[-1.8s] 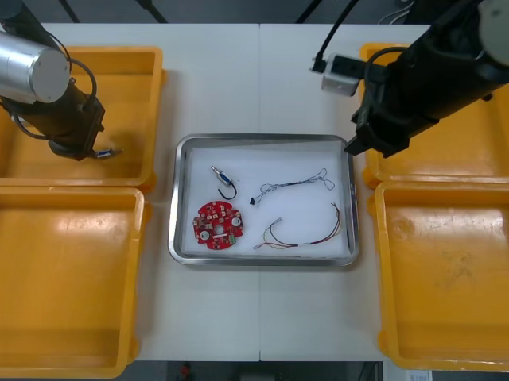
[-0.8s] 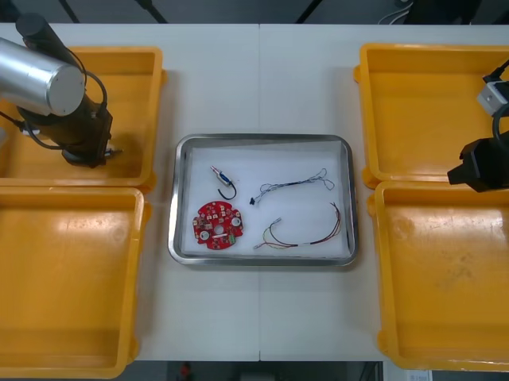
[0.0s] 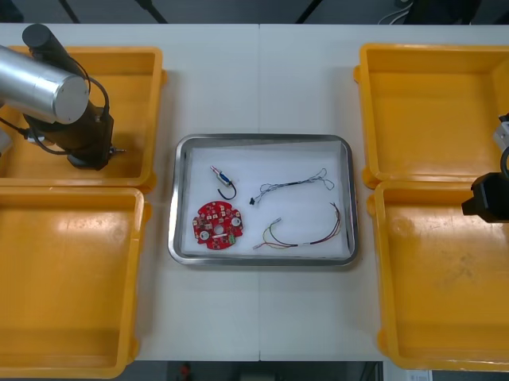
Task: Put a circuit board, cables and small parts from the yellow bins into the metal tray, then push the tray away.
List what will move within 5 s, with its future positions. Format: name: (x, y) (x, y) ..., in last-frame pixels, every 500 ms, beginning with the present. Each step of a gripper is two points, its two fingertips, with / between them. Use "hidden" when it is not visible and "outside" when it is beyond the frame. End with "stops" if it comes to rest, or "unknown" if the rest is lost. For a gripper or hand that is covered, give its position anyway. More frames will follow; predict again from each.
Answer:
small blue and silver solenoid with black wire: (104, 152) (93, 149) (62, 136) (73, 127) (111, 128) (182, 149) (237, 182) hidden hidden (247, 170) (247, 170)
left gripper: (103, 158)/(105, 147) (91, 155)/(95, 144) (59, 145)/(71, 133) (68, 134)/(83, 125) (104, 134)/(119, 127) (176, 154)/(188, 148) (232, 185)/(243, 179) (236, 180)/(247, 175) (239, 175)/(251, 170) (227, 183)/(261, 167) (154, 151)/(191, 137)
right gripper: (464, 209)/(472, 187) (467, 212)/(476, 190) (467, 212)/(476, 190) (467, 212)/(476, 190) (467, 212)/(476, 190) (468, 212)/(476, 190) (468, 212)/(476, 190) (468, 212)/(476, 190) (468, 212)/(476, 190) (468, 212)/(476, 190) (442, 219)/(450, 198)

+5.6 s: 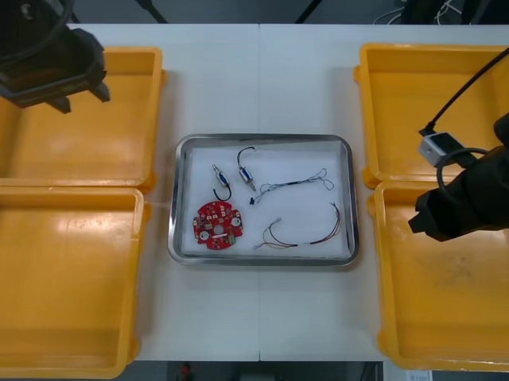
small blue and silver solenoid with black wire: (247, 170) (247, 170) (247, 170) (247, 170) (247, 170) (247, 172) (249, 166) (249, 148) (246, 121) (243, 95) (238, 72)
small blue and silver solenoid with black wire: (223, 182) (223, 182) (223, 182) (223, 182) (223, 182) (223, 183) (225, 176) (225, 157) (223, 132) (221, 106) (216, 83)
metal tray: (263, 199) (263, 199) (263, 199) (263, 199) (263, 199) (263, 201) (265, 196) (264, 175) (262, 146) (259, 117) (255, 91)
red circuit board: (218, 225) (218, 225) (218, 225) (218, 225) (218, 225) (218, 227) (219, 220) (220, 199) (219, 170) (218, 141) (213, 116)
thin twisted cable with black connector: (293, 184) (293, 184) (293, 184) (293, 184) (293, 184) (293, 186) (295, 181) (294, 162) (290, 134) (286, 106) (280, 82)
multicoloured cable with white connectors: (298, 233) (298, 233) (298, 233) hidden (298, 233) (298, 234) (299, 230) (298, 208) (294, 177) (291, 146) (285, 119)
left gripper: (66, 113)/(107, 101) (22, 147)/(6, 98) outside (6, 225)/(7, 213) (14, 226)/(4, 207) stops
right gripper: (411, 227)/(418, 206) (357, 245)/(358, 224) (304, 263)/(298, 240) (275, 275)/(272, 247) (267, 281)/(266, 252) (263, 273)/(262, 260) (262, 263)/(262, 256) (262, 239)/(262, 233) (260, 205)/(260, 199) (259, 172)/(259, 165) (255, 143)/(255, 137)

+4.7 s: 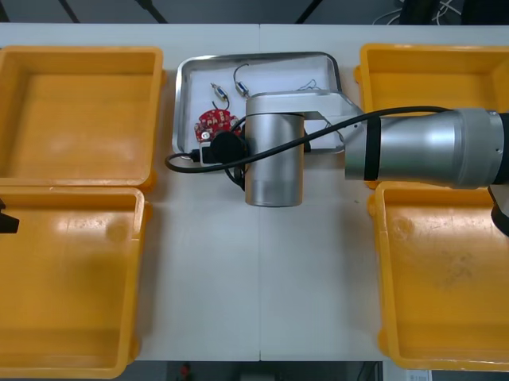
small blue and silver solenoid with black wire: (242, 84) (235, 64) (240, 52) (239, 52) (239, 52) hidden (239, 52) stops
small blue and silver solenoid with black wire: (220, 95) (214, 75) (220, 61) stops
metal tray: (258, 105) (252, 83) (255, 71) stops
red circuit board: (217, 129) (211, 107) (216, 94) stops
thin twisted cable with black connector: (285, 95) (278, 73) (281, 60) (282, 61) hidden hidden hidden (282, 61) stops
multicoloured cable with white connectors: (289, 133) (282, 110) (285, 96) stops
right gripper: (258, 158)/(258, 152) (253, 133)/(253, 127) (256, 120)/(256, 113) (256, 124)/(256, 112) (258, 136)/(257, 106) (279, 135)/(275, 107) (322, 147)/(318, 123) (386, 168)/(392, 144) (447, 190)/(458, 166) (458, 201)/(470, 177) (468, 212)/(483, 188)

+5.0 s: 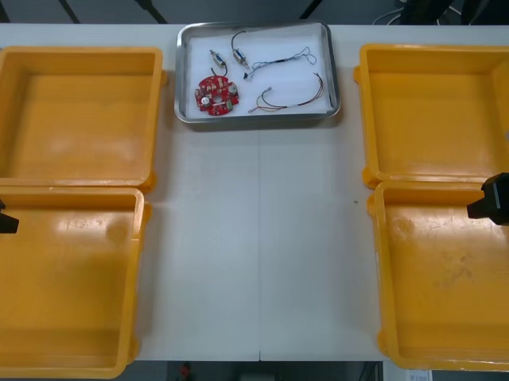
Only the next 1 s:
right gripper: (468, 212)/(483, 188) (470, 223)/(484, 199) (470, 224)/(484, 200)

